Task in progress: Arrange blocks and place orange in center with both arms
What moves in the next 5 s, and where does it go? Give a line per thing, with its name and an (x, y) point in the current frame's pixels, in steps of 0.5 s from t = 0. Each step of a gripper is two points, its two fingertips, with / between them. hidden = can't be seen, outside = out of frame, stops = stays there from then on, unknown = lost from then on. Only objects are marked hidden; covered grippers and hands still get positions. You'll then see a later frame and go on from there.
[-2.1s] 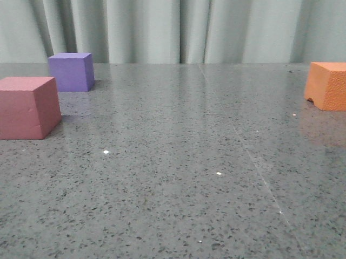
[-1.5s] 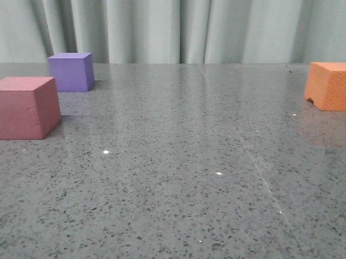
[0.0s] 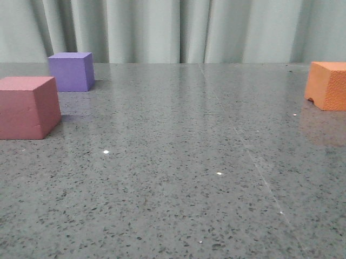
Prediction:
orange block: (334, 86) (334, 86) (334, 86) (334, 86) (334, 86) (332, 78) (305, 56) (195, 46) (150, 73) (151, 84) (151, 85)
right gripper: outside outside outside (320, 41)/(345, 44) (318, 68)/(345, 70) (310, 77)/(345, 79) (283, 56)/(324, 57) (172, 45)/(217, 43) (128, 74)/(170, 73) (123, 79)/(174, 79) outside

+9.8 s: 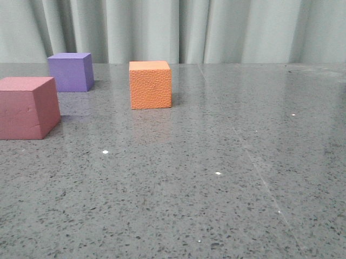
orange block: (151, 85) (151, 85) (151, 85) (151, 85) (151, 85) (151, 85) (151, 85) (151, 85) (151, 85) (151, 85) (144, 72)
left gripper: outside outside outside outside outside outside outside (124, 19)/(185, 11) (122, 32)/(182, 24) (121, 55)/(179, 49) (114, 66)/(169, 64)

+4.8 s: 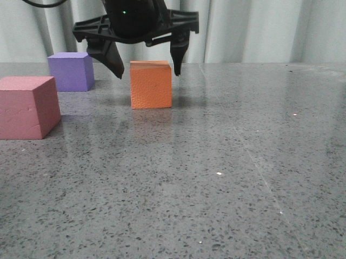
orange block: (151, 85) (131, 52) (112, 18) (66, 24) (46, 56) (53, 83) stops
left gripper: (120, 78)/(177, 76) (105, 46)/(156, 45) (89, 14)/(135, 15) (46, 22)/(91, 24) (26, 56)/(70, 59) (35, 83)/(75, 86) (36, 84)/(76, 87) (28, 80)/(86, 83) outside outside outside

